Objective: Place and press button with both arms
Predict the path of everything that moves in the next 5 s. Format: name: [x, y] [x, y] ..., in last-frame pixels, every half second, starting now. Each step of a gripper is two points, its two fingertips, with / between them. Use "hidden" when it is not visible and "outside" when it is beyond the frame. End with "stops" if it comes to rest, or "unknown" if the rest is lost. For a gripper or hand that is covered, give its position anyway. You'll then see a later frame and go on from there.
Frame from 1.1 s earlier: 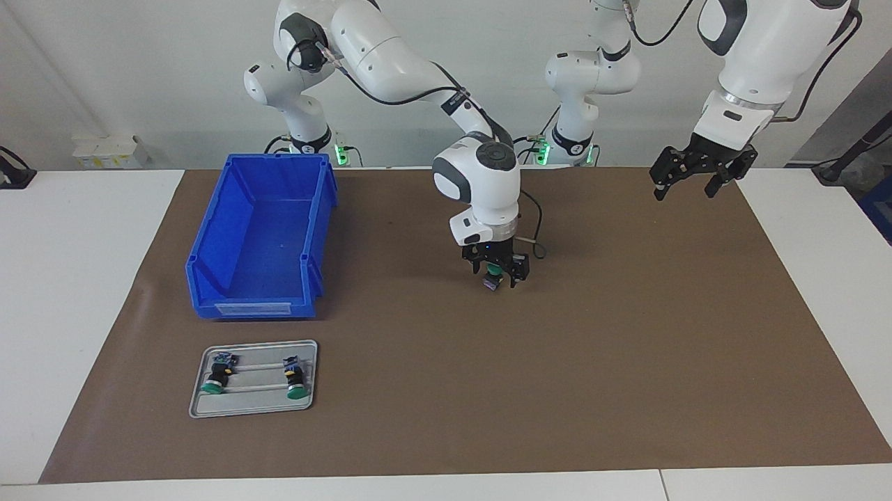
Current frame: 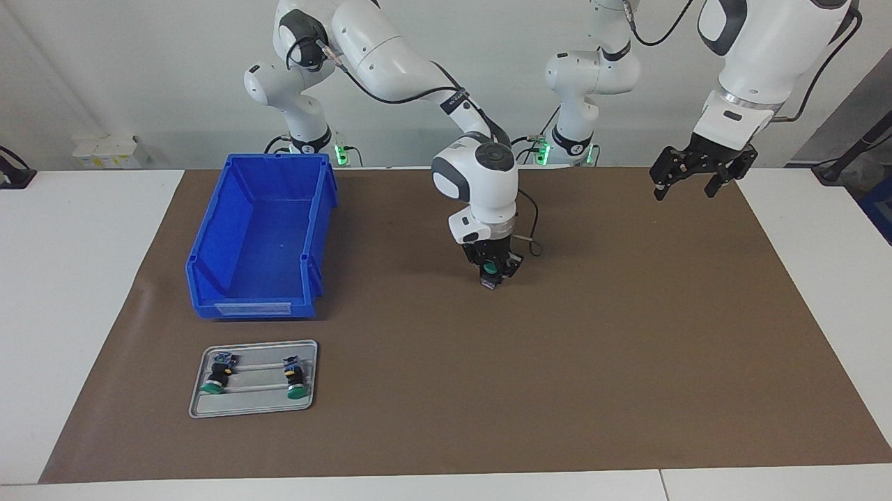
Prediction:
green-capped push button: [491, 276] [399, 275] [307, 274] [254, 273] [254, 272] [263, 273] stops
robot's right gripper: [484, 276]/[499, 282] [458, 281]/[476, 287] [325, 275]/[346, 279] [238, 277]/[258, 278] [250, 274]/[268, 276] [259, 273]/[277, 275] [247, 272]/[283, 275] [219, 255]/[261, 258] [176, 195]/[223, 199] stops

